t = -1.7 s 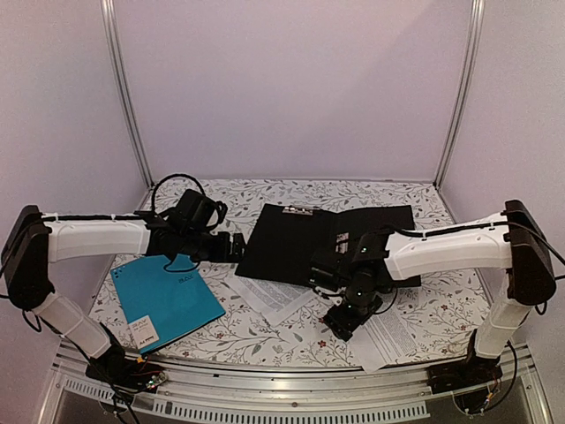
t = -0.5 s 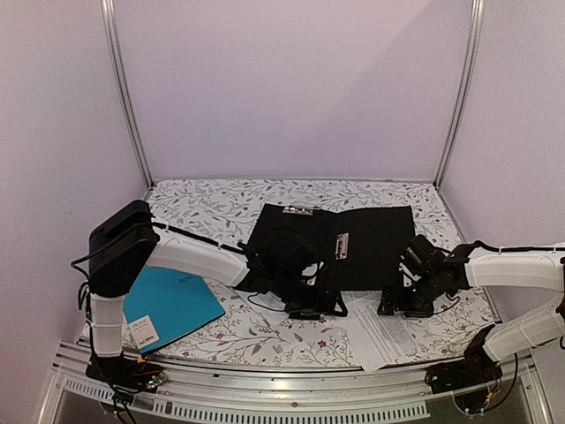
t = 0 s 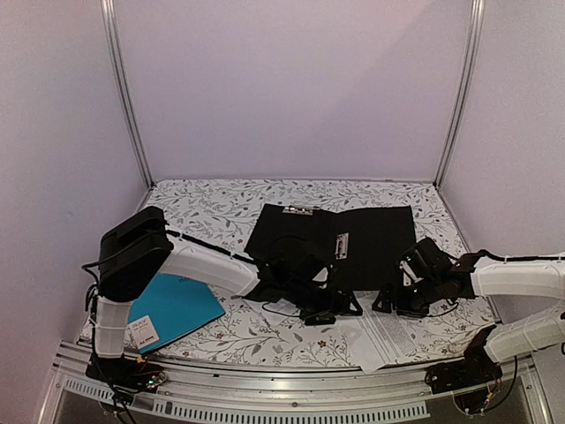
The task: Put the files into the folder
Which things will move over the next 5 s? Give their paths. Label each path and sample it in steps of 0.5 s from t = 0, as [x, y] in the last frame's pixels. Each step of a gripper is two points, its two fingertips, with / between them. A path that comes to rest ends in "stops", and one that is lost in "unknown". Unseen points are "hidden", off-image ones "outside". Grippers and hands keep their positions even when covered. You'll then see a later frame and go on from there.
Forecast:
printed paper sheet: [374, 331] [370, 331] [363, 330] [353, 329] [343, 328] [333, 328] [330, 329] [343, 335] [343, 337] [338, 338] [335, 339]
printed paper sheet: [371, 319] [368, 320] [362, 319] [354, 318] [345, 317] [335, 315] [330, 316] [333, 320] [332, 322] stops
robot's left gripper: [335, 321]/[361, 313] [335, 316]/[361, 308] [331, 313]/[357, 305] [327, 312]/[353, 304] [322, 313]/[348, 305] [318, 312]/[342, 305] [315, 306]/[338, 301] [300, 306]/[326, 306] [295, 312]/[321, 313] [299, 317]/[326, 317] [304, 315]/[329, 314]
robot's right gripper: [373, 308]/[396, 312] [372, 310]/[392, 316] [366, 311]/[383, 317] [365, 314]/[377, 319] [355, 313]/[366, 318] [347, 313]/[357, 318] [340, 312]/[349, 317] [355, 305]/[366, 309] [352, 306]/[365, 310] [342, 303]/[354, 310] [341, 305]/[352, 312]

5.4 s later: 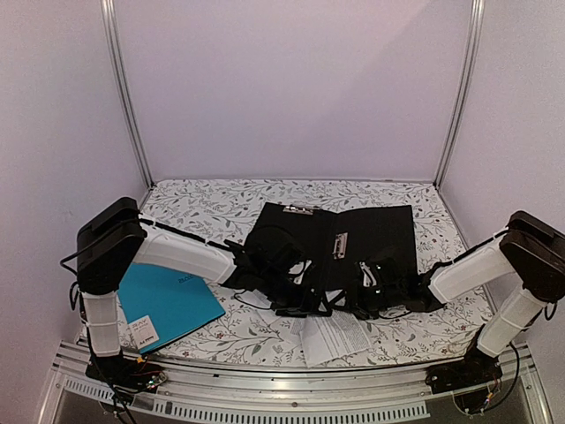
printed paper sheet: [335, 333] [333, 336] [342, 335] [345, 328] [321, 303] [303, 284] [296, 289] stops
printed paper sheet: [326, 319] [326, 320] [332, 313] [329, 303] [302, 286] [282, 275] [276, 279] stops
robot's left gripper: [306, 314]/[330, 313] [305, 314]/[329, 312] [294, 304]/[318, 305] [264, 259]/[290, 260] [224, 238]/[249, 234] [215, 249]/[240, 244] [227, 247]/[250, 241] [237, 249]/[258, 242] [242, 250]/[261, 245] [247, 257]/[265, 253] [250, 259]/[267, 255]
robot's right gripper: [329, 307]/[336, 311] [333, 312]/[334, 312] [340, 318]/[340, 318] [329, 290]/[329, 290] [289, 272]/[290, 272] [286, 264]/[290, 261] [280, 256]/[292, 249] [302, 272]/[320, 262] [313, 276]/[329, 266] [317, 282]/[328, 275] [321, 280]/[326, 277]

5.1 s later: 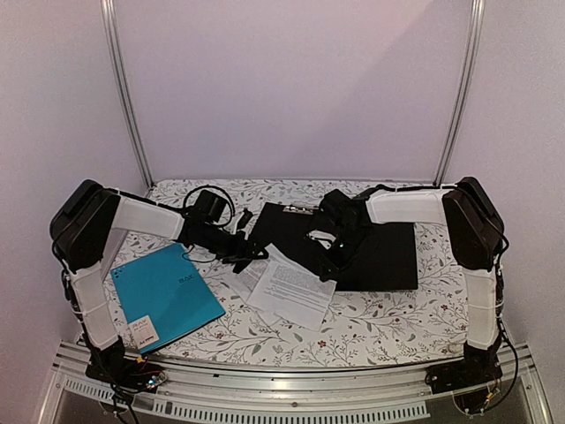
robot's left gripper: [250, 259]/[268, 256] [252, 260]/[269, 257] [254, 260]/[270, 257] [256, 260]/[271, 256] [255, 262]/[270, 257] [255, 262]/[270, 257] [256, 262]/[271, 258] [258, 263]/[272, 259] [260, 265]/[272, 262] [261, 273]/[269, 270] [265, 279]/[272, 276]
robot's right gripper: [323, 279]/[325, 278] [324, 278]/[324, 278] [321, 264]/[321, 264] [317, 262]/[317, 262] [318, 270]/[322, 270] [323, 280]/[328, 280] [327, 288]/[327, 288] [325, 281]/[325, 281] [325, 269]/[325, 269] [332, 266]/[332, 266] [330, 260]/[330, 261]

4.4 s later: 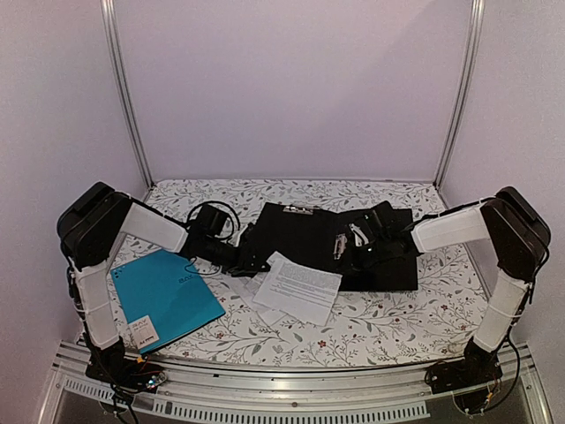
printed paper sheet: [298, 291] [299, 291] [299, 291] [299, 291] [296, 293] [295, 294] [293, 294] [295, 294] [296, 293] [297, 288] [298, 276]
printed paper sheet: [283, 285] [284, 285] [285, 285] [286, 285] [286, 286] [286, 287] [286, 289] [288, 288] [289, 288] [290, 282] [293, 273]
robot's left gripper: [261, 272]/[270, 269] [265, 278]/[272, 276] [266, 279]/[272, 277] [266, 280]/[272, 278] [266, 280]/[272, 278] [266, 280]/[274, 278] [267, 280]/[274, 278] [267, 285]/[274, 283] [270, 289]/[276, 287] [270, 288]/[270, 288] [271, 258]/[271, 258]
robot's right gripper: [333, 270]/[333, 270] [330, 260]/[330, 260] [326, 261]/[339, 260] [327, 278]/[339, 275] [333, 283]/[336, 282] [336, 284]/[336, 284] [333, 276]/[333, 276] [339, 276]/[339, 276] [336, 276]/[336, 276] [331, 272]/[337, 274] [323, 258]/[342, 266]

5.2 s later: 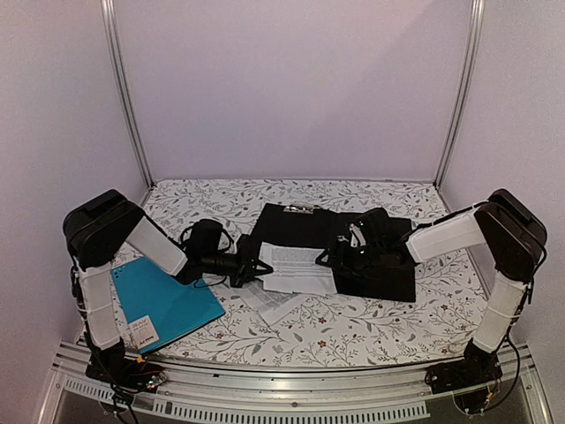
printed paper sheet: [298, 270] [293, 272] [289, 274] [289, 270] [295, 257] [299, 248] [297, 252] [295, 257] [298, 274] [298, 268] [298, 264]
printed paper sheet: [294, 269] [291, 270] [288, 271] [287, 267] [293, 253] [298, 246] [296, 251] [294, 255] [297, 273] [297, 267] [297, 263]
printed paper sheet: [273, 291] [273, 291] [273, 291] [273, 291] [273, 291] [275, 295] [280, 306] [285, 318] [277, 326] [273, 327] [270, 328]
black clip folder: [329, 252] [329, 252] [330, 250] [331, 249] [332, 250] [333, 254] [337, 264] [341, 274] [338, 284] [338, 287] [338, 289]
robot's left gripper: [272, 270]/[272, 270] [264, 275]/[271, 267] [261, 283]/[272, 275] [264, 278]/[267, 276] [266, 249]/[266, 249] [273, 250]/[273, 250] [271, 255]/[271, 255] [266, 250]/[266, 250] [270, 277]/[270, 277] [269, 271]/[269, 271] [274, 270]/[274, 270]
robot's right gripper: [317, 261]/[336, 271] [308, 266]/[328, 274] [305, 272]/[325, 280] [306, 274]/[328, 280] [330, 234]/[356, 232] [330, 231]/[352, 227] [339, 247]/[350, 244] [352, 267]/[356, 266] [341, 285]/[346, 284] [345, 288]/[351, 287] [344, 288]/[353, 287]

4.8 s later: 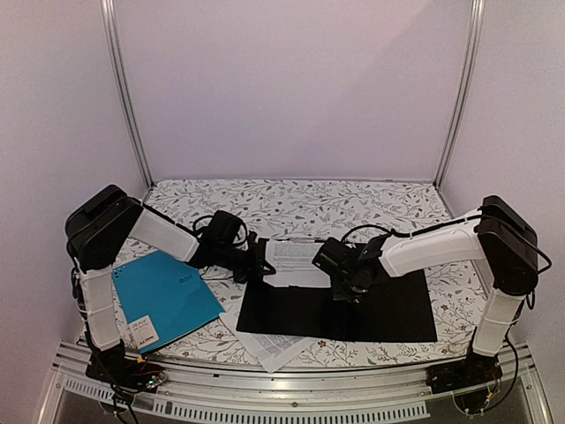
robot's left gripper: [274, 271]/[274, 271] [274, 270]/[274, 270] [271, 270]/[271, 270] [270, 270]/[276, 266] [260, 269]/[276, 258] [234, 245]/[259, 238] [221, 242]/[248, 236] [220, 242]/[248, 237] [219, 245]/[247, 240] stops
robot's right gripper: [344, 288]/[352, 287] [344, 288]/[355, 286] [341, 287]/[354, 285] [341, 287]/[354, 284] [334, 277]/[353, 273] [296, 278]/[321, 260] [296, 292]/[316, 271] [299, 288]/[318, 268] [299, 284]/[317, 263] stops

